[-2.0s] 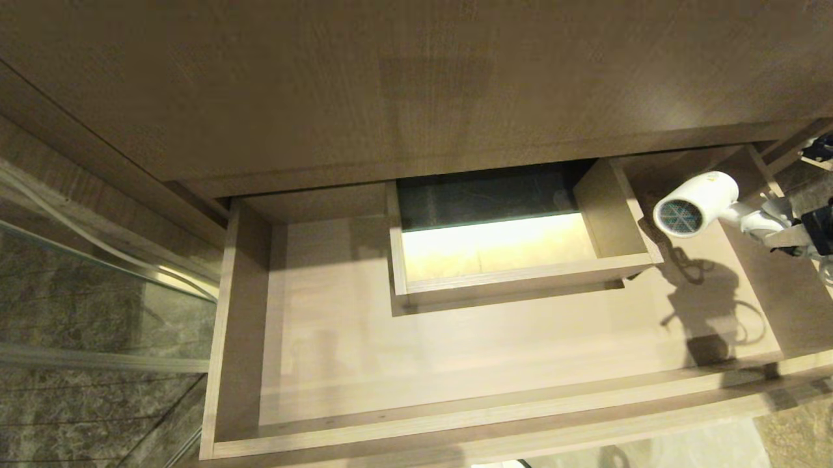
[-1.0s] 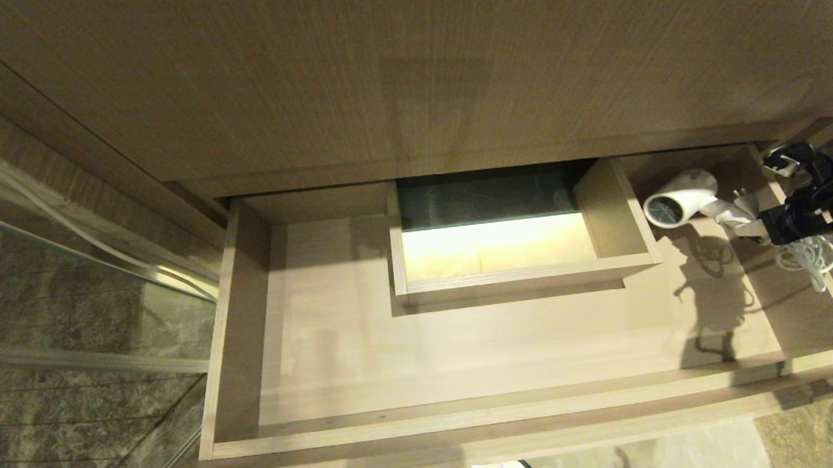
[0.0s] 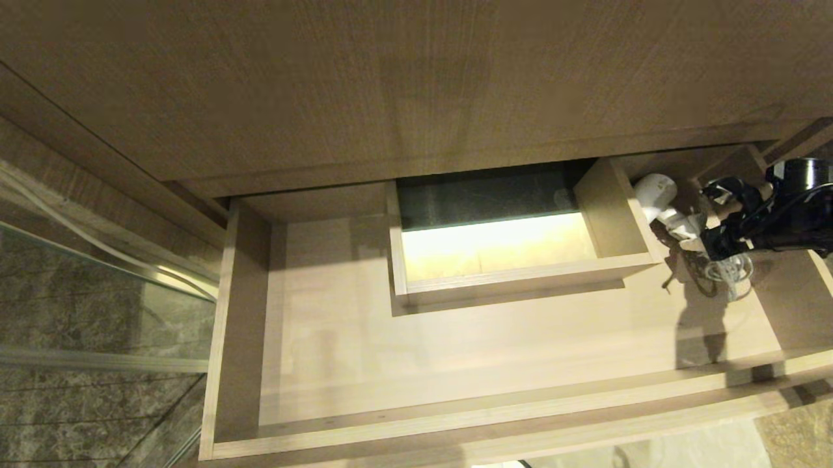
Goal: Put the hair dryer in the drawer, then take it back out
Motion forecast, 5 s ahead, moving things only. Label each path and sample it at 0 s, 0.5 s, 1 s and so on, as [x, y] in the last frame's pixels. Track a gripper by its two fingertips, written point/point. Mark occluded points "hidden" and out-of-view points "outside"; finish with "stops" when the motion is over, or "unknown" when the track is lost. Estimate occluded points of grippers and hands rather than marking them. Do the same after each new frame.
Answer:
white hair dryer: [679, 225] [675, 227] [675, 227] [675, 227] [675, 227] [675, 227] [675, 227] [672, 224] [668, 213] [661, 195] [649, 168]
wooden drawer: [505, 316] [505, 316] [505, 316] [505, 316] [505, 316] [505, 316] [505, 315] [504, 312] [502, 299] [498, 277] [493, 250]
robot's right gripper: [683, 246]/[703, 237] [674, 249]/[695, 239] [683, 235]/[720, 218] [735, 225]/[768, 212] [817, 307]/[819, 306] outside outside outside [828, 375]/[830, 375] [809, 341]/[810, 340] [784, 294]/[785, 293]

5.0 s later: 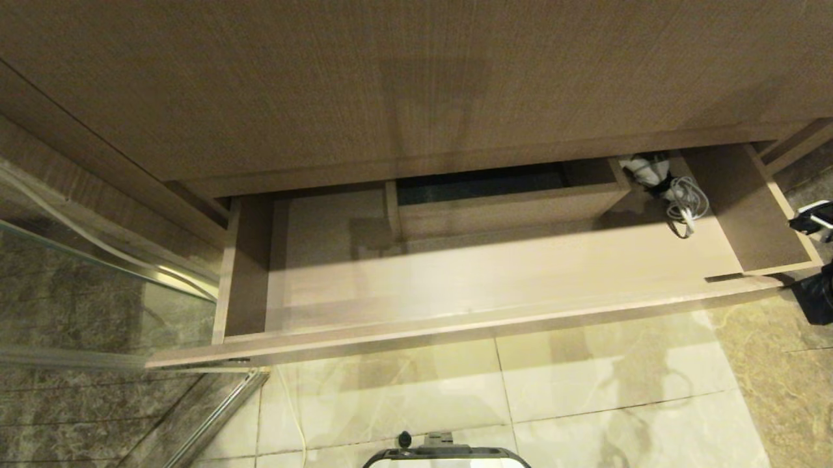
white hair dryer: [649, 168] [637, 143] [626, 121] hidden hidden hidden hidden hidden hidden hidden hidden
wooden drawer: [493, 250] [489, 226] [485, 208] [481, 191] [480, 184] [478, 179] stops
robot's right gripper: [784, 294]/[785, 293] [762, 256]/[764, 255] [743, 223]/[744, 222] [729, 200]/[731, 199] [720, 183]/[721, 182] [713, 175]/[715, 175] [712, 172]/[713, 172] [709, 198]/[710, 197] [724, 228]/[725, 227] [711, 248]/[732, 228] [753, 295]/[801, 230]

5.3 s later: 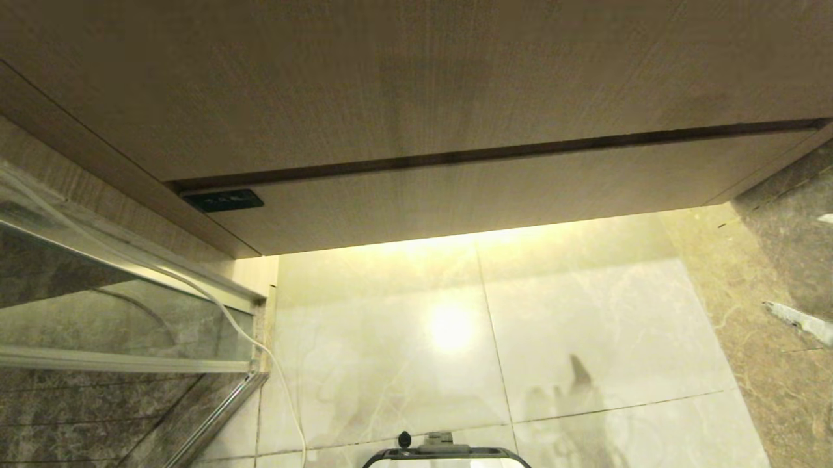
robot's right gripper: [763, 304]/[817, 222] [643, 333]/[677, 239] [597, 316]/[626, 230] [577, 275]/[605, 195] [562, 249]/[586, 175] [555, 222]/[578, 154] [549, 213]/[572, 148] [544, 209]/[565, 145] [542, 212]/[562, 152] [548, 232]/[564, 173] [555, 235]/[570, 176]

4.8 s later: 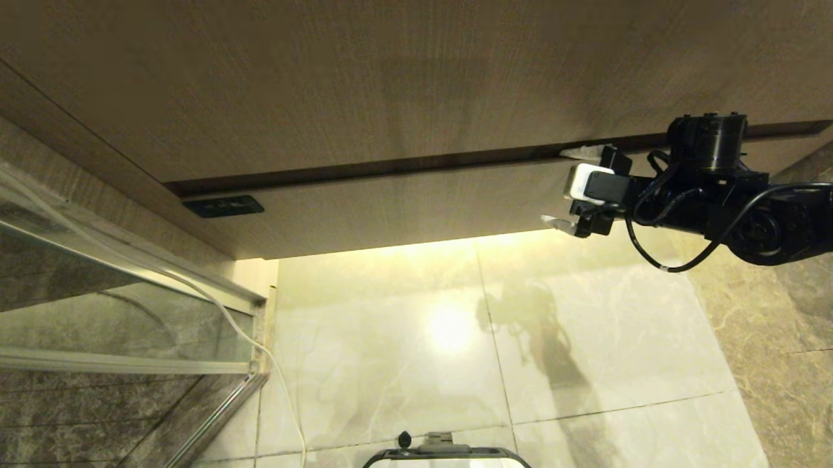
white hair dryer: hidden hidden hidden [622, 114] [634, 138] [649, 168] [665, 208] [679, 238] stops
wooden drawer: [478, 178] [479, 181] [480, 188] [482, 199] [487, 223] [493, 250] [500, 291] [508, 324] stops
robot's right gripper: [552, 234]/[567, 175] [557, 242]/[571, 183] [563, 250]/[576, 191] [565, 260]/[575, 200] [586, 289]/[591, 225] [617, 324]/[618, 253] outside/[697, 366] [727, 428]/[741, 351] [757, 360]/[758, 357] [803, 260]/[805, 258] [794, 229]/[796, 228]

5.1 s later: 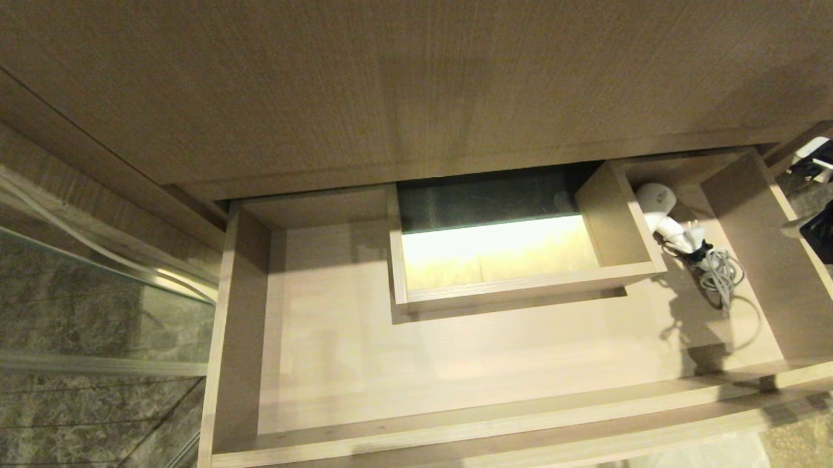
white hair dryer: [679, 238] [679, 238] [679, 238] [679, 238] [679, 238] [679, 238] [681, 237] [684, 235] [690, 232] [700, 230] [704, 220]
robot's right gripper: [784, 234]/[786, 233] [743, 259]/[768, 243] [725, 268]/[763, 243] [710, 269]/[751, 242] [687, 263]/[725, 235] [676, 270]/[712, 242] [679, 265]/[701, 247] [684, 262]/[701, 248] [694, 250]/[711, 235] [713, 245]/[731, 228] [735, 233]/[755, 215]

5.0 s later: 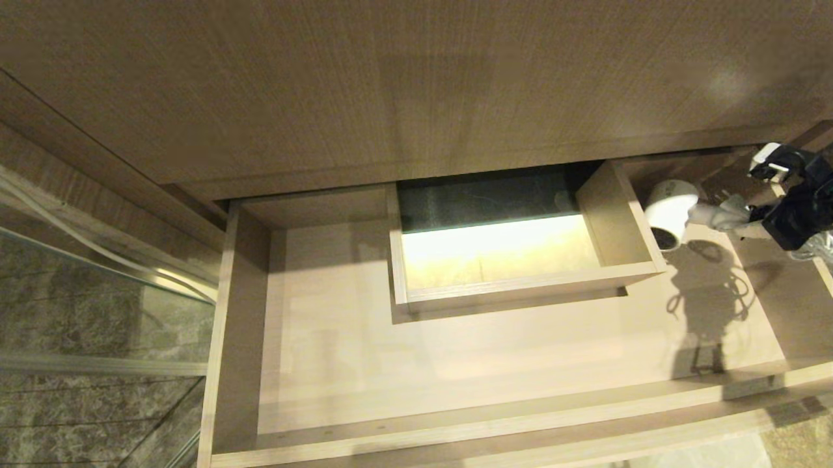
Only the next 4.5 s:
white hair dryer: [704, 220] [727, 232] [769, 252] [808, 227] [821, 202] [827, 178] [828, 172] [829, 172] [830, 168] [830, 162]
wooden drawer: [508, 324] [508, 324] [508, 324] [508, 324] [508, 324] [508, 324] [506, 325] [503, 327] [499, 331] [493, 336]
robot's right gripper: [735, 233]/[755, 215] [790, 246]/[811, 221] outside outside outside outside outside outside outside outside

